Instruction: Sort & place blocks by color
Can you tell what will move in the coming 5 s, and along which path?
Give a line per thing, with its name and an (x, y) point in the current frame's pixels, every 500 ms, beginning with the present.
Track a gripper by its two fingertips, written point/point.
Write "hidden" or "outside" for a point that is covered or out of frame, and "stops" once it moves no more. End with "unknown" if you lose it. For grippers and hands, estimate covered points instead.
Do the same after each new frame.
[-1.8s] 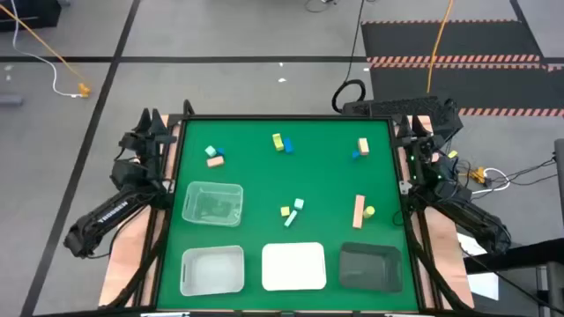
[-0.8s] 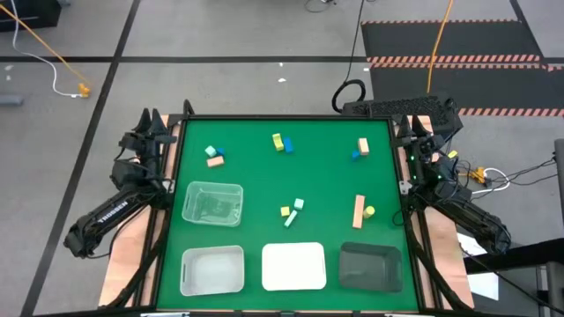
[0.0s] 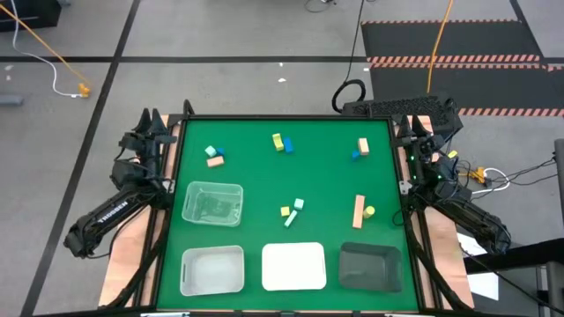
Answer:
robot's left gripper: (148, 108)/(157, 109) (148, 108)/(157, 109) (148, 108)/(157, 109) (148, 108)/(157, 109) (148, 108)/(157, 109) (148, 108)/(157, 109) (148, 108)/(157, 109) (155, 108)/(162, 111) (186, 107)/(194, 113) (206, 126)/(215, 132) (213, 146)/(221, 151)

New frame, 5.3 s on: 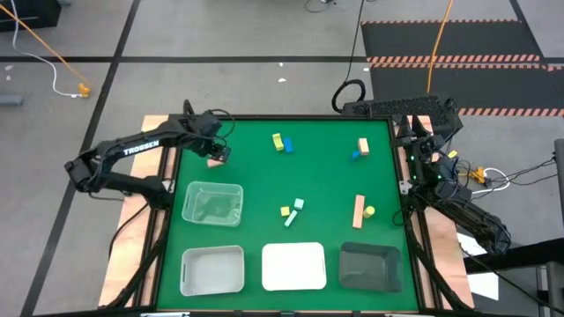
pink rectangular block: (215, 161) (215, 161) (215, 162) (216, 161) (234, 137) (254, 136) (262, 156) (256, 196) hidden hidden (220, 200)
robot's left gripper: (211, 151)/(221, 155) (211, 157)/(221, 164) (214, 159)/(223, 166) (217, 159)/(222, 163) (233, 136)/(238, 139) (258, 128)/(260, 133) (265, 152)/(266, 157) (248, 205)/(251, 208) (216, 198)/(222, 201) (214, 192)/(222, 195) (226, 187)/(236, 189)

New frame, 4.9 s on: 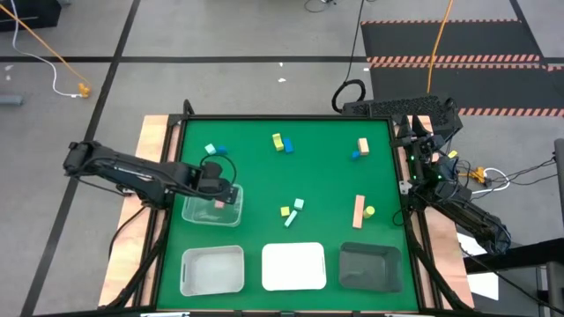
robot's left gripper: (221, 189)/(230, 191) (249, 181)/(258, 183) (261, 167)/(270, 171) (280, 179)/(286, 189) (286, 195)/(290, 209) (283, 195)/(286, 212) (285, 197)/(287, 215) (288, 199)/(287, 217) (288, 201)/(284, 219) (289, 204)/(286, 222) (290, 208)/(289, 216)

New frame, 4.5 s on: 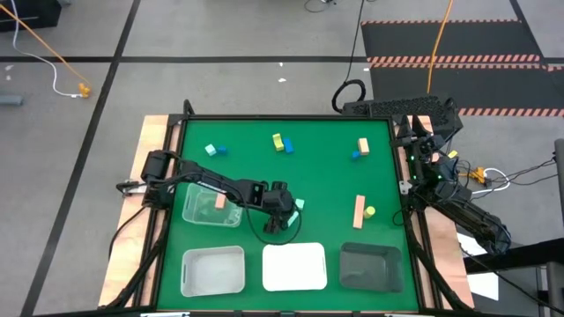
yellow cube: hidden hidden hidden (288, 192) (269, 211) (231, 245) (212, 263) (215, 271) (219, 276) stops
robot's left gripper: (289, 204)/(286, 222) (290, 208)/(289, 216) (291, 199)/(291, 206) (292, 182)/(293, 191) (274, 200)/(274, 210) (227, 247)/(226, 256) (210, 263)/(211, 272) (211, 262)/(215, 274) (234, 219)/(238, 230) (251, 182)/(258, 193) (251, 152)/(261, 160)

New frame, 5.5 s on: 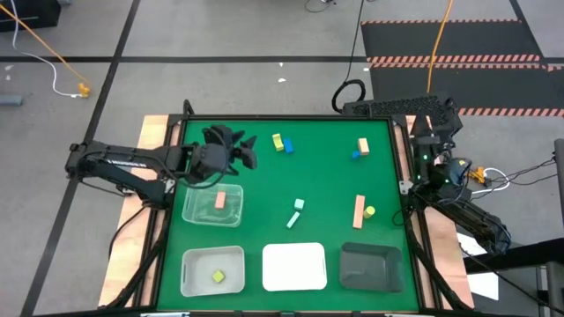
thick pink block: (363, 146) (363, 146) (363, 146) (363, 146) (363, 146) (363, 146) hidden (337, 127) (314, 145) (301, 157) (297, 163)
robot's left gripper: (246, 131)/(257, 136) (248, 132)/(258, 138) (249, 132)/(259, 140) (250, 135)/(261, 141) (250, 135)/(260, 141) (250, 135)/(261, 141) (250, 135)/(261, 141) (263, 134)/(273, 140) (291, 140)/(298, 150) (296, 146)/(301, 158) (299, 153)/(303, 165)
robot's right gripper: (420, 113)/(417, 114) (420, 113)/(414, 115) (387, 111)/(392, 109) (360, 128)/(370, 125) (359, 140)/(370, 139) (355, 144)/(365, 143) (358, 146)/(363, 145) (327, 122)/(330, 119) (310, 148)/(310, 143) (299, 163)/(298, 156) (297, 169)/(296, 162)

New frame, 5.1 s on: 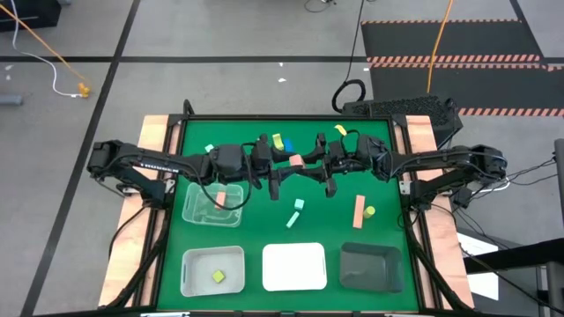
thick pink block: (297, 164) (270, 172) (243, 181) (218, 201) (210, 204) (207, 203) stops
small blue block: hidden hidden hidden hidden (354, 158) (354, 158) (355, 160) (353, 161) (349, 157) (329, 150) (315, 158)
robot's left gripper: (300, 155)/(302, 164) (299, 154)/(301, 163) (252, 173)/(256, 179) (218, 192)/(223, 197) (207, 196)/(217, 202) (203, 199)/(219, 207) (214, 194)/(228, 201) (234, 173)/(247, 180) (247, 169)/(259, 178) (262, 151)/(272, 165) (286, 144)/(296, 159)
robot's right gripper: (297, 169)/(296, 162) (299, 173)/(298, 159) (316, 172)/(323, 159) (338, 161)/(350, 151) (346, 160)/(359, 152) (348, 162)/(358, 151) (347, 165)/(354, 152) (345, 165)/(350, 154) (347, 160)/(349, 158) (323, 150)/(325, 148) (312, 158)/(311, 156)

